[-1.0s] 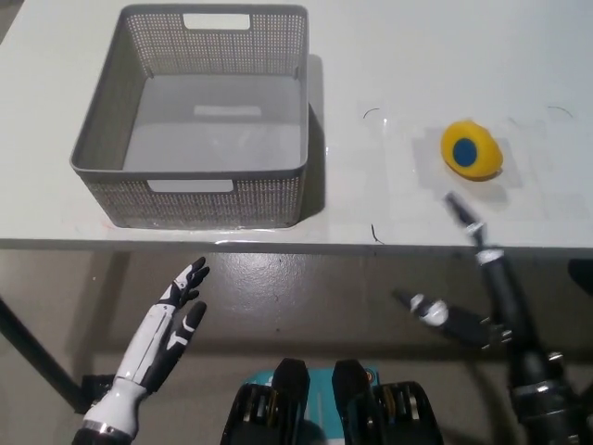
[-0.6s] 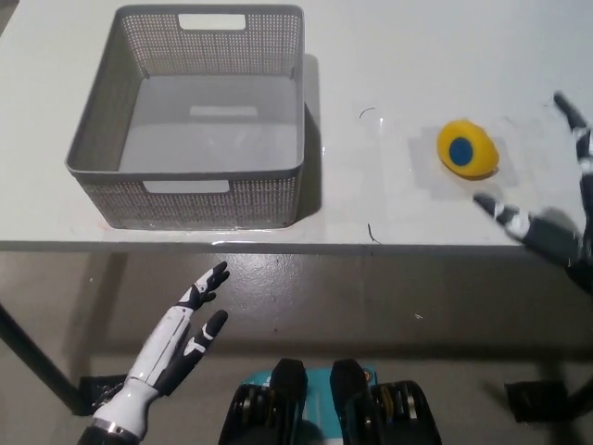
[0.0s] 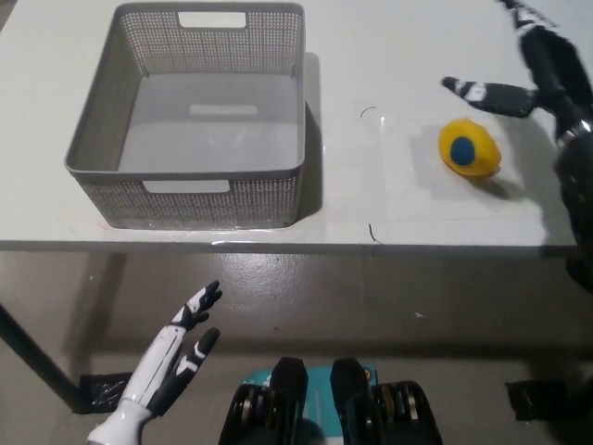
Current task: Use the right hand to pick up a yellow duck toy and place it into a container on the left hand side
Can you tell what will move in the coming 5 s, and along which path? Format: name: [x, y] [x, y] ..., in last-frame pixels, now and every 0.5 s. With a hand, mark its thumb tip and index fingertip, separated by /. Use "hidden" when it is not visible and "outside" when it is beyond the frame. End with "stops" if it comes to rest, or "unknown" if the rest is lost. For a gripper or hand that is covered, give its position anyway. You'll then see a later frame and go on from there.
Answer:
yellow rubber duck: [472, 149] [472, 149] [472, 149] [472, 149] [469, 148] [462, 148] [457, 148] [458, 144] [473, 128] [458, 26] hidden
left robot hand: [215, 330]/[217, 283] [206, 351]/[208, 306] [205, 350]/[208, 304] [204, 349]/[207, 301] [205, 343]/[207, 295] [205, 337]/[208, 288] [205, 332]/[208, 283] [205, 324]/[208, 275] [204, 323]/[208, 274] [204, 324]/[207, 275] [203, 326]/[206, 280]
right robot hand: [444, 82]/[499, 0] [445, 119]/[473, 62] [457, 137]/[478, 85] [475, 144]/[485, 102] [462, 168]/[478, 114] [446, 179]/[461, 121] [440, 176]/[453, 122] [447, 166]/[453, 118] [470, 137]/[472, 93] [460, 26]/[465, 17] outside

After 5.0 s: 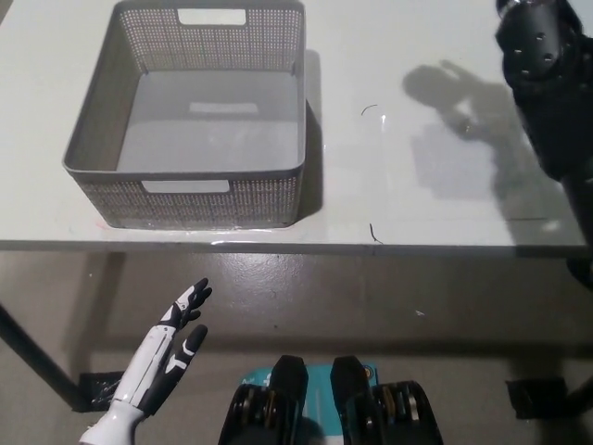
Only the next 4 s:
yellow rubber duck: hidden hidden [181, 17] [205, 127] [198, 128] [197, 142] [196, 143] [199, 142] [199, 138]
left robot hand: [203, 326]/[206, 280] [206, 328]/[208, 281] [211, 331]/[214, 283] [212, 332]/[216, 284] [212, 332]/[216, 285] [212, 332]/[216, 284] [210, 326]/[214, 279] [199, 315]/[204, 269] [190, 304]/[196, 256]
right robot hand: outside outside [185, 3]/[185, 0] [202, 13]/[225, 0] outside [397, 0]/[503, 0] [427, 188]/[508, 65] [349, 341]/[389, 251] [378, 365]/[415, 278]

